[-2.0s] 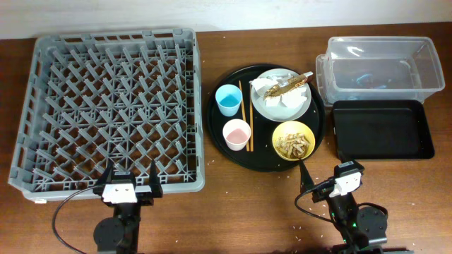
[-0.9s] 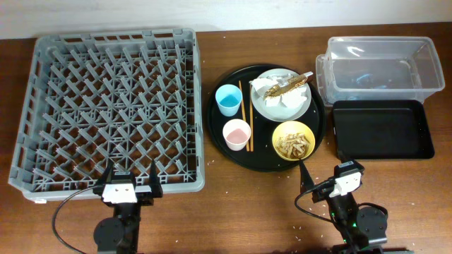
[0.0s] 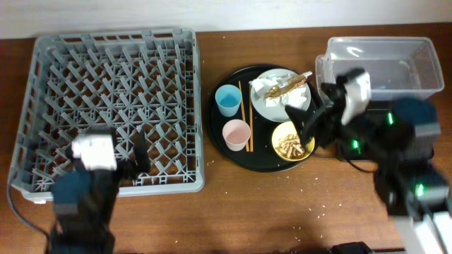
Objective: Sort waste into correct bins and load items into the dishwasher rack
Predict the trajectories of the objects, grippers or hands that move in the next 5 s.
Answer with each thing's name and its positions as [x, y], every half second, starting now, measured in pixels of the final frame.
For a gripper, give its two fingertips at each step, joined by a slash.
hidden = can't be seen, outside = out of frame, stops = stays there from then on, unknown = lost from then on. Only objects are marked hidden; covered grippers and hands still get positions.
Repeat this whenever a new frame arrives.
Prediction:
gold snack wrapper: [287, 85] [287, 85] hidden [355, 37] [356, 73] stops
crumpled white napkin: [269, 87] [269, 87] [272, 89] hidden [359, 81] [360, 81] stops
crumpled white napkin: [291, 95] [291, 95] [291, 95] [293, 78] [293, 78] [291, 78] hidden hidden [350, 69] stops
yellow bowl: [293, 140] [293, 140] [293, 140] [293, 140] [293, 140] [293, 140] [293, 140] [293, 140] [293, 140] [295, 145] [351, 116]
food scraps: [292, 145] [292, 145] [292, 145] [292, 145] [292, 145] [292, 145] [292, 145] [292, 145] [292, 145] [295, 149] [352, 122]
robot's left gripper: [95, 132]/[141, 132] [107, 105]/[147, 104] stops
robot's right gripper: [287, 107]/[320, 87] [273, 69]/[300, 76] [278, 90]/[289, 98] [373, 36]/[373, 36] [309, 46]/[340, 54] [277, 94]/[299, 89] [302, 63]/[302, 63] [348, 58]/[375, 69] [268, 118]/[286, 120] [275, 147]/[275, 147] [332, 108]/[332, 108]

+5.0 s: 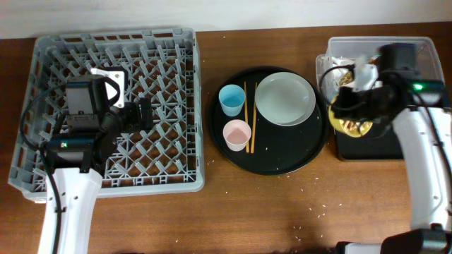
yellow bowl: [351, 116] [369, 124] [381, 118] [385, 113] [354, 121] [315, 133] [296, 139] [291, 141] stops
food scraps: [352, 122] [373, 141] [371, 142] [371, 142] hidden hidden hidden [373, 138] stops
robot's left gripper: [108, 105]/[148, 105] [108, 105]/[148, 105] [108, 105]/[148, 105] [108, 105]/[148, 105] [108, 105]/[148, 105] [108, 105]/[148, 105] [108, 105]/[148, 105] [108, 107]/[148, 106] [108, 107]/[148, 107] [110, 108]/[150, 107] [127, 109]/[163, 109]
robot's right gripper: [332, 108]/[332, 108] [365, 117]/[365, 117] [387, 113]/[387, 113] [394, 106]/[394, 106] [282, 97]/[282, 98] [287, 117]/[287, 117] [276, 141]/[277, 141] [249, 118]/[262, 119] [246, 136]/[248, 136] [248, 129]/[257, 130] [255, 119]/[255, 119]

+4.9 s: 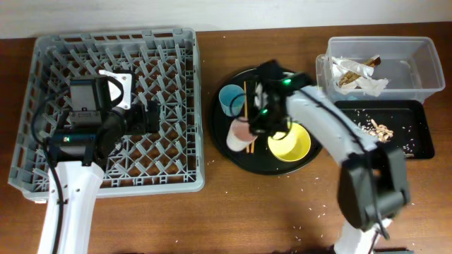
yellow bowl: [289, 142] [289, 142] [289, 142] [289, 142] [289, 142] [289, 142] [289, 142] [285, 143] [273, 144] [267, 144] [267, 144]
pink cup: [241, 134] [224, 101] [215, 91] [193, 97] [170, 93] [154, 115] [157, 143] [160, 148] stops
pale grey plate: [285, 99] [285, 99] [285, 99] [285, 99] [285, 99] [285, 99] [285, 99] [287, 100] [291, 106] stops
wooden chopstick: [246, 117] [246, 117] [246, 117] [246, 117] [246, 117] [246, 117] [246, 117] [246, 115] [248, 109] stops
robot's left gripper: [119, 109]/[157, 109] [162, 110]/[185, 97] [184, 105]/[182, 87] [185, 105]/[180, 87] [184, 101]/[181, 89] [138, 105]/[153, 96] [147, 143]/[169, 138] [132, 115]/[166, 108] stops
robot's right gripper: [253, 135]/[254, 135] [238, 101]/[238, 101] [228, 90]/[228, 90] [189, 98]/[189, 98] [184, 99]/[194, 99] [243, 106]/[262, 112] [257, 109]/[281, 111] [231, 105]/[249, 106] [235, 100]/[246, 102] [239, 88]/[254, 88] [235, 91]/[239, 90]

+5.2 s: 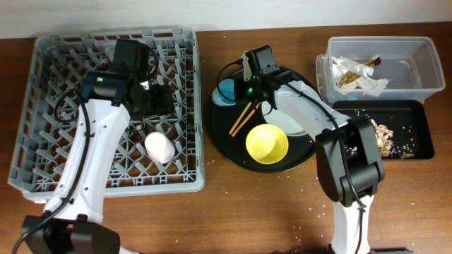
blue cup: [227, 92] [207, 91] [188, 89] [176, 83] [167, 82] [170, 106] [160, 106] [159, 110] stops
robot's left gripper: [132, 112]/[167, 105] [169, 96]/[184, 90] [184, 85]/[181, 82] [193, 88]/[190, 86] [166, 84]/[173, 81] [155, 108]/[178, 109] [146, 107]/[168, 106] [143, 112]/[174, 110] [214, 91]/[246, 95] [241, 132]/[257, 134] [250, 133]/[252, 133]
robot's right gripper: [237, 91]/[237, 91] [237, 75]/[237, 75] [198, 89]/[198, 89] [195, 81]/[195, 81] [201, 97]/[216, 97] [288, 105]/[315, 119] [284, 108]/[311, 119] [284, 109]/[311, 119] [343, 85]/[376, 101] [347, 88]/[380, 105] [347, 90]/[380, 107]

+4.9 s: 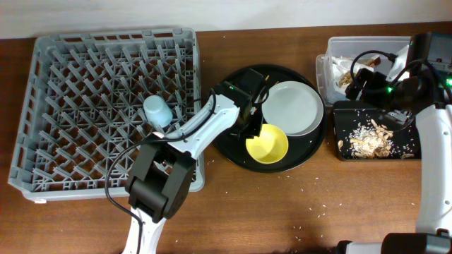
yellow bowl: [267, 144] [262, 126] [145, 34] [158, 44] [170, 58] [179, 74] stops
pale grey plate: [292, 109] [285, 99] [285, 99] [285, 99] [285, 99] [285, 99] [292, 115] [253, 102] [182, 69] [135, 51] [123, 53]
robot's left gripper: [248, 133]/[253, 134] [244, 121]/[244, 121] [138, 39]/[138, 39] [147, 49]/[147, 49] [173, 56]/[187, 60] [239, 87]/[261, 91] [260, 117]/[275, 120] [258, 103]/[258, 103] [107, 29]/[107, 29] [102, 40]/[102, 40] [105, 36]/[123, 39]

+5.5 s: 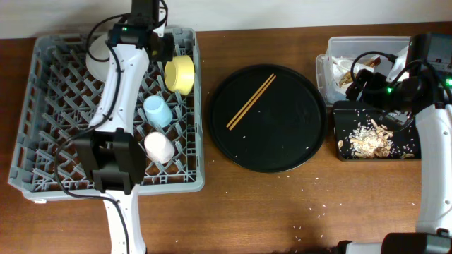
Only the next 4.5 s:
pale grey plate: [110, 56] [107, 58] [118, 45] [130, 47] [142, 60] stops
wooden chopstick: [250, 100] [250, 100] [250, 100] [250, 100] [250, 100] [249, 98] [248, 97] [242, 99] [214, 116] [191, 130]
wooden chopstick: [253, 103] [253, 103] [253, 103] [253, 103] [254, 104] [258, 106] [262, 109] [265, 111] stops
robot's left gripper: [159, 50]/[159, 50] [144, 55]/[144, 55] [151, 65]/[151, 65] [155, 61]/[155, 61] [224, 61]/[242, 71] [238, 84]/[251, 96] [243, 92]/[254, 103] [240, 82]/[240, 82] [186, 99]/[186, 99] [190, 125]/[190, 125]

